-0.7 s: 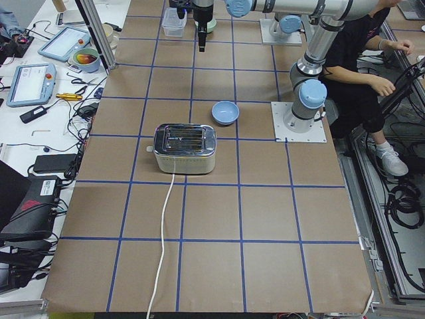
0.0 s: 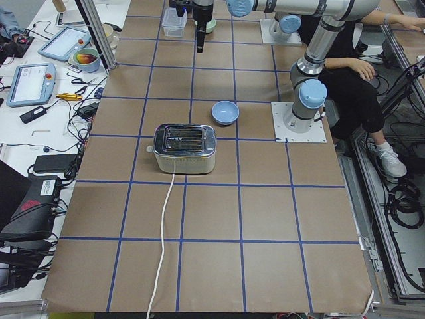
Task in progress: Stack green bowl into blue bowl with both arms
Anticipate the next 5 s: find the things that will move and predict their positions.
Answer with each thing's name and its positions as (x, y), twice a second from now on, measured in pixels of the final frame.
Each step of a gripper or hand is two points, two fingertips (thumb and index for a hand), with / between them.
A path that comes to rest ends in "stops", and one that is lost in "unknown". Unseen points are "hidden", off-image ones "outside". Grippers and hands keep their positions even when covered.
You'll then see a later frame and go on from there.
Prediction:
blue bowl: (225, 112) (225, 112) (225, 112) (225, 112) (225, 112) (225, 112) (218, 101) (208, 85) (197, 68) (192, 62) (191, 63)
right gripper: (200, 53)/(200, 50) (208, 72)/(207, 68) (216, 90)/(215, 86) (220, 101)/(220, 97) (222, 103)/(221, 99) (223, 105)/(223, 102) (217, 95)/(217, 92) (207, 78)/(207, 75) (197, 62)/(197, 59) (193, 55)/(193, 52) (193, 56)/(193, 53)
human hand on the left: (372, 68)/(375, 73) (364, 59)/(368, 63) (357, 51)/(361, 53) (353, 47)/(357, 48) (353, 47)/(357, 48) (353, 47)/(357, 48) (353, 47)/(357, 48) (353, 47)/(357, 48) (353, 47)/(357, 48) (353, 47)/(357, 48) (351, 62)/(355, 63)

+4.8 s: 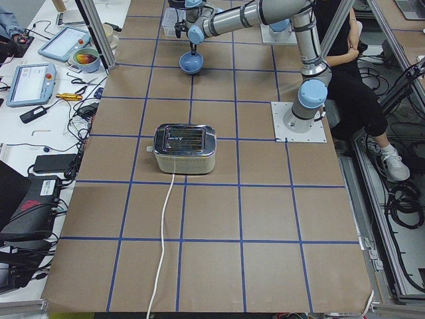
green bowl: hidden hidden hidden (190, 36) (189, 44) (187, 52) (192, 58) stops
left gripper: (205, 19)/(204, 17) (200, 23)/(199, 20) (195, 26)/(195, 23) (192, 32)/(192, 29) (192, 40)/(191, 37) (191, 49)/(190, 45) (195, 52)/(194, 49) (197, 44)/(196, 41) (198, 34)/(198, 31) stops
human hand on the left: (353, 47)/(357, 48) (348, 82)/(353, 84) (343, 118)/(348, 120) (341, 137)/(345, 139) outside outside outside outside outside outside outside

